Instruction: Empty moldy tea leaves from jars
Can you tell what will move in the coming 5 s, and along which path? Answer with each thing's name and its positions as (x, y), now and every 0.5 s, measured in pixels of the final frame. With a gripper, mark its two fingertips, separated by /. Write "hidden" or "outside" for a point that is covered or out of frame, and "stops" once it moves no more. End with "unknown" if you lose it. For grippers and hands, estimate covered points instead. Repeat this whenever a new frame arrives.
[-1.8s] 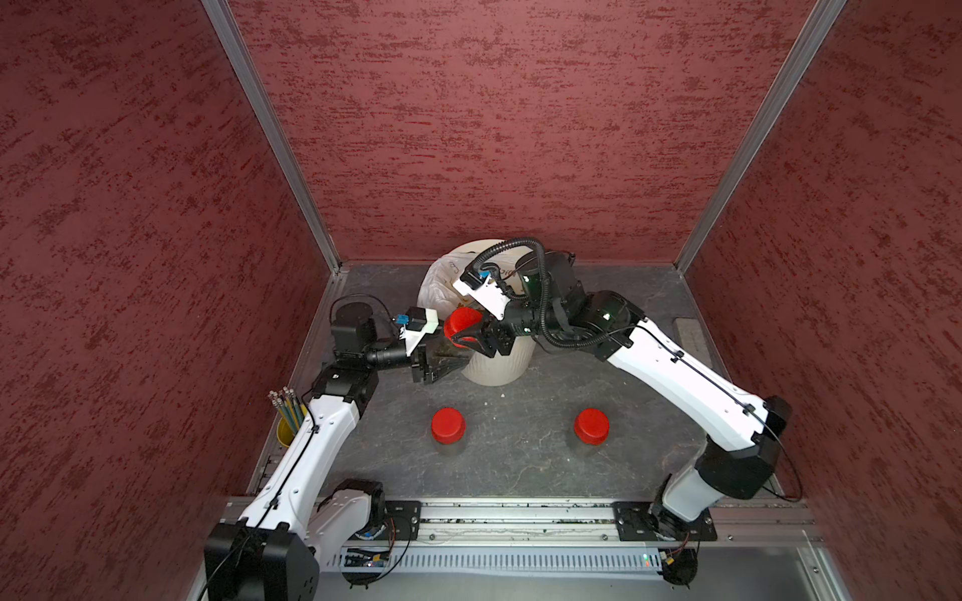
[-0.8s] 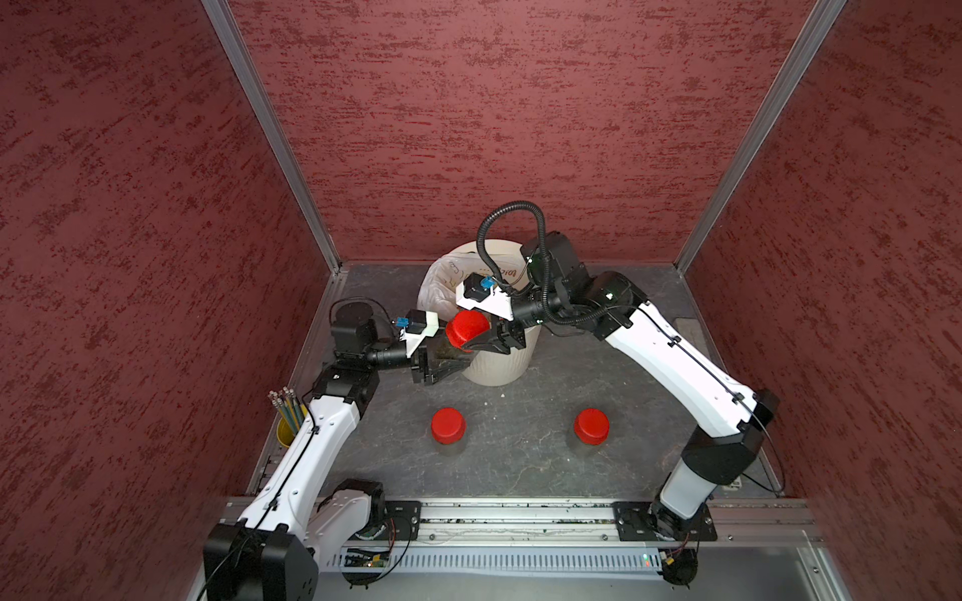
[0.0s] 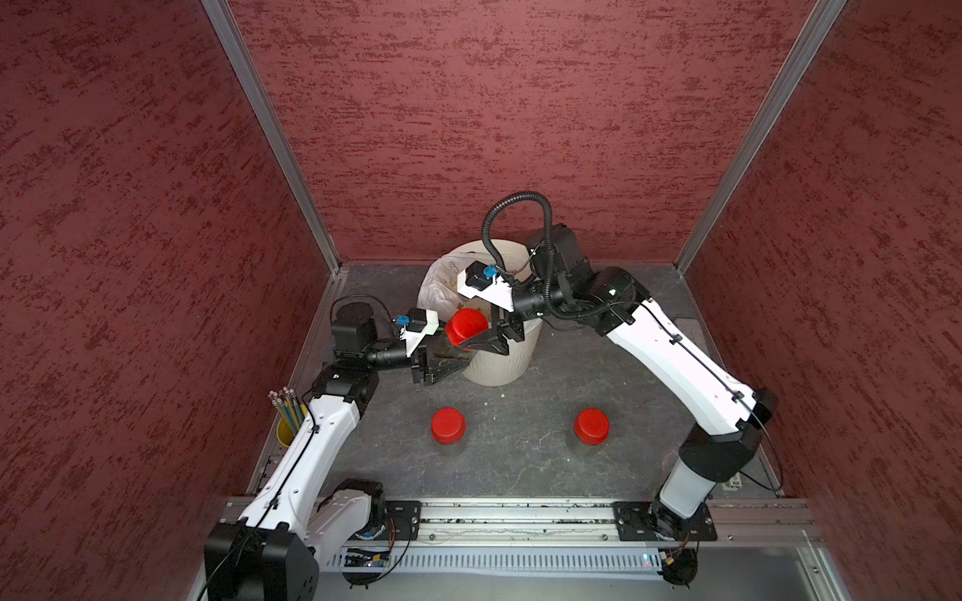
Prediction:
red jar lid: (467, 328) (466, 331) (466, 328) (466, 327) (465, 327) (464, 326) (466, 328) (472, 320) (476, 311) (523, 257) (568, 249)
robot's right gripper: (461, 343)/(462, 296) (451, 320)/(474, 284) (452, 339)/(480, 308) (450, 338)/(477, 308) (453, 334)/(471, 313) (455, 336)/(470, 312) (460, 343)/(467, 313) (466, 338)/(467, 306) (470, 326)/(473, 295) (511, 266)/(528, 245) (558, 251)/(580, 243)

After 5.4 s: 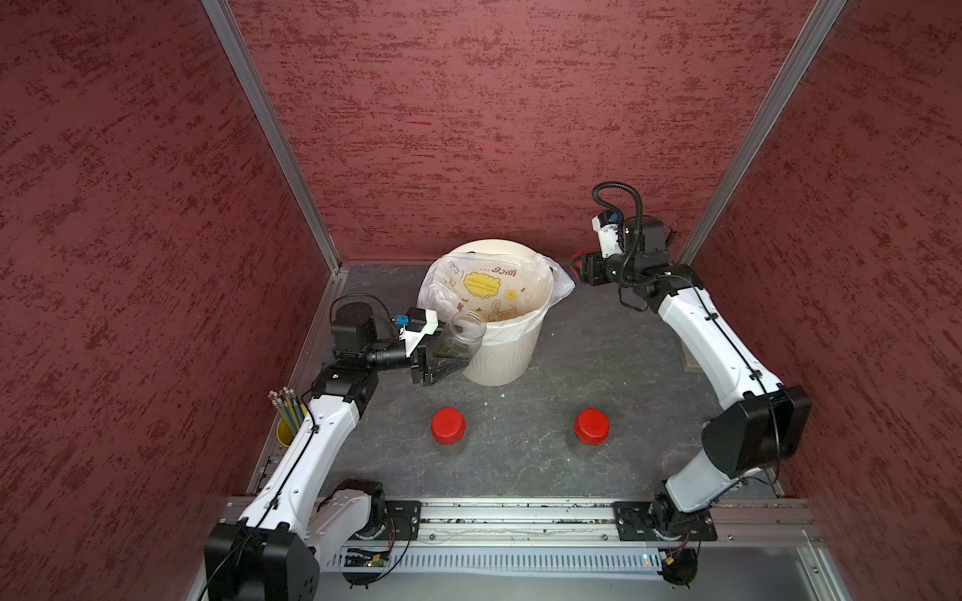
clear plastic jar: (454, 344) (454, 344) (454, 344) (454, 344) (454, 344) (452, 343) (452, 343) (452, 343) (446, 333) (439, 299) (439, 273)
red jar lid: (583, 266) (588, 284) (582, 300) (580, 315) (581, 325) stops
robot's left gripper: (462, 331)/(467, 361) (462, 330)/(467, 361) (462, 330)/(467, 361) (462, 330)/(467, 361) (461, 330)/(466, 360) (460, 329)/(465, 360) (459, 329)/(465, 359) (459, 329)/(465, 359) (454, 320)/(462, 352) (433, 275)/(450, 306) (439, 246)/(452, 278)
robot's right gripper: (574, 262)/(596, 258) (578, 280)/(600, 279) (574, 298)/(595, 298) (573, 312)/(593, 312) (572, 324)/(592, 325) (570, 324)/(590, 325) (571, 324)/(591, 325) (568, 325)/(594, 327) (570, 306)/(601, 311) (577, 293)/(609, 297) (582, 283)/(615, 287)

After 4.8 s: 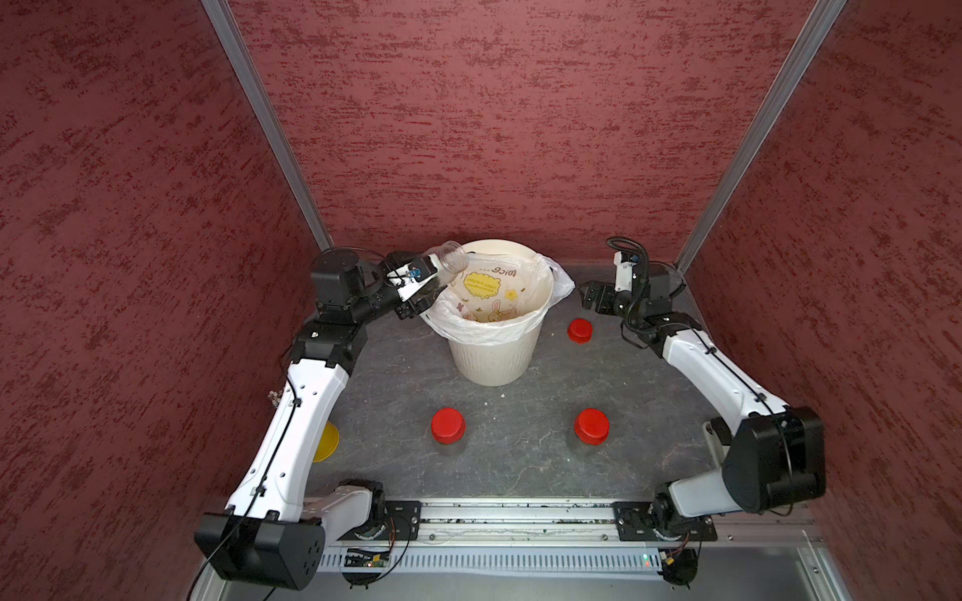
clear plastic jar: (434, 272) (446, 275) (458, 279) (465, 284) (468, 285) (470, 285) (473, 286) (474, 289) stops
robot's left gripper: (427, 254)/(445, 284) (436, 241)/(443, 273) (444, 250)/(440, 280) (451, 248)/(443, 277) (456, 247)/(445, 275) (457, 246)/(446, 274) (460, 246)/(448, 274) (462, 246)/(450, 274) (463, 248)/(450, 276) (470, 245)/(456, 273) (472, 250)/(458, 278)

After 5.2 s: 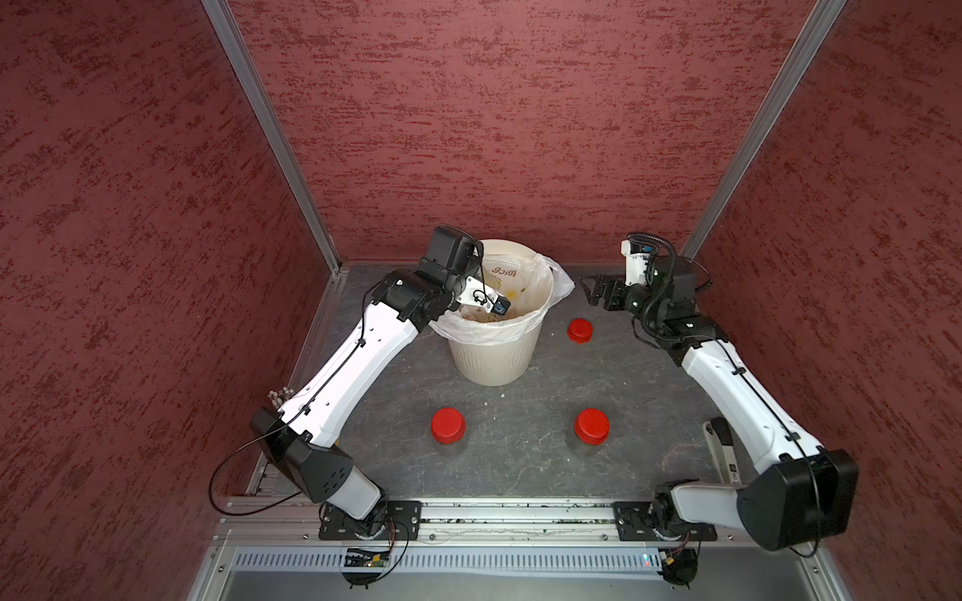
robot's left gripper: (468, 256)/(454, 284) (466, 258)/(452, 285) (465, 247)/(452, 276) (464, 258)/(450, 286) (468, 246)/(454, 274) (479, 240)/(464, 269) (470, 238)/(456, 268) (468, 241)/(453, 270) (472, 241)/(457, 270) stops

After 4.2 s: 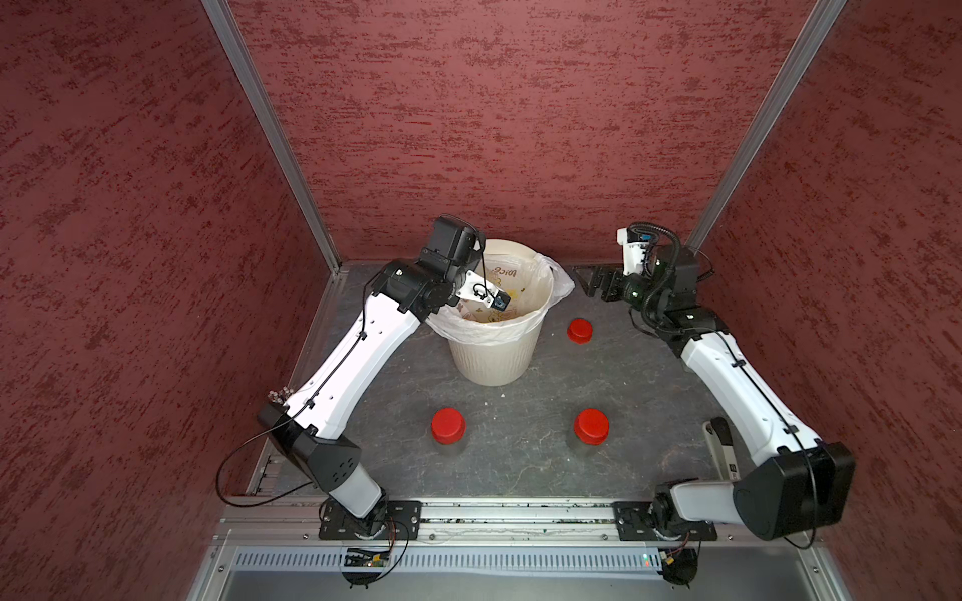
clear plastic jar: (481, 287) (483, 286) (485, 286) (487, 285) (489, 283) (491, 282) (497, 283) (497, 283) (492, 282) (490, 274) (490, 263)
robot's left gripper: (468, 253)/(453, 281) (472, 255)/(456, 282) (473, 247)/(458, 276) (478, 244)/(463, 273) (476, 246)/(460, 274) (478, 254)/(462, 281) (478, 251)/(462, 279) (481, 249)/(465, 277) (481, 253)/(465, 280) (473, 245)/(463, 274) (480, 240)/(481, 271)
robot's right gripper: (574, 268)/(602, 267) (574, 268)/(601, 268) (574, 268)/(601, 268) (574, 262)/(602, 262) (574, 262)/(601, 262) (573, 262)/(600, 261) (573, 262)/(600, 261) (573, 262)/(600, 261) (573, 262)/(600, 261) (569, 265)/(595, 263) (550, 270)/(569, 262)

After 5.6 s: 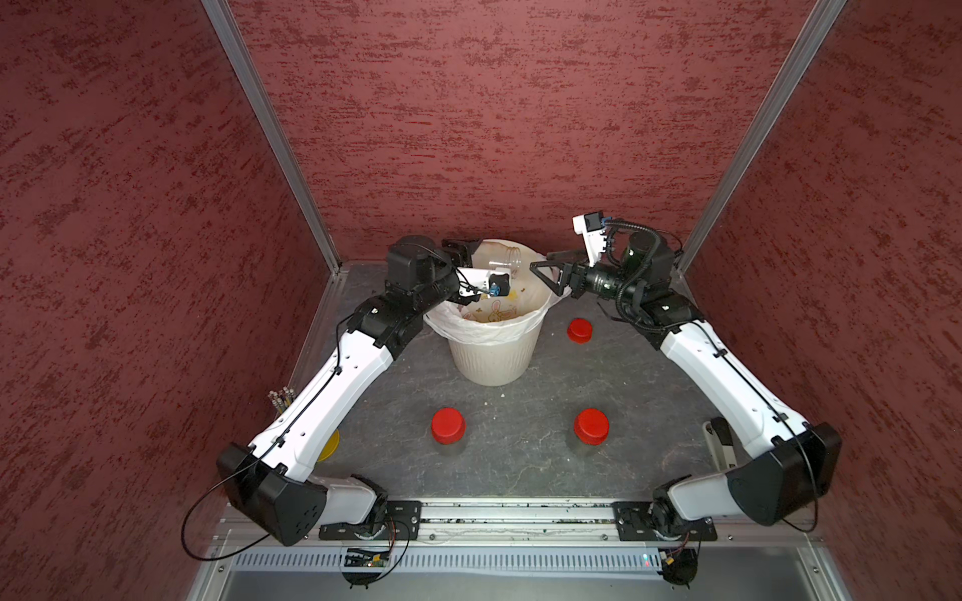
clear plastic jar: (493, 261) (493, 261) (493, 261) (493, 261) (493, 261) (492, 261) (491, 261) (493, 260) (512, 245) (535, 225) (606, 237)
robot's left gripper: (482, 240)/(485, 272) (482, 241)/(485, 272) (482, 241)/(485, 273) (482, 241)/(486, 273) (481, 241)/(486, 273) (481, 242)/(485, 273) (481, 242)/(485, 274) (480, 242)/(484, 276) (472, 231)/(481, 275) (449, 223)/(472, 265) (406, 205)/(451, 235)
robot's right gripper: (531, 266)/(546, 257) (518, 266)/(531, 258) (511, 257)/(523, 250) (506, 256)/(514, 251) (502, 255)/(506, 252) (502, 256)/(502, 255) (501, 257)/(502, 256) (504, 257)/(505, 257) (509, 256)/(510, 255) (560, 223)/(562, 223) (629, 240)/(631, 240)

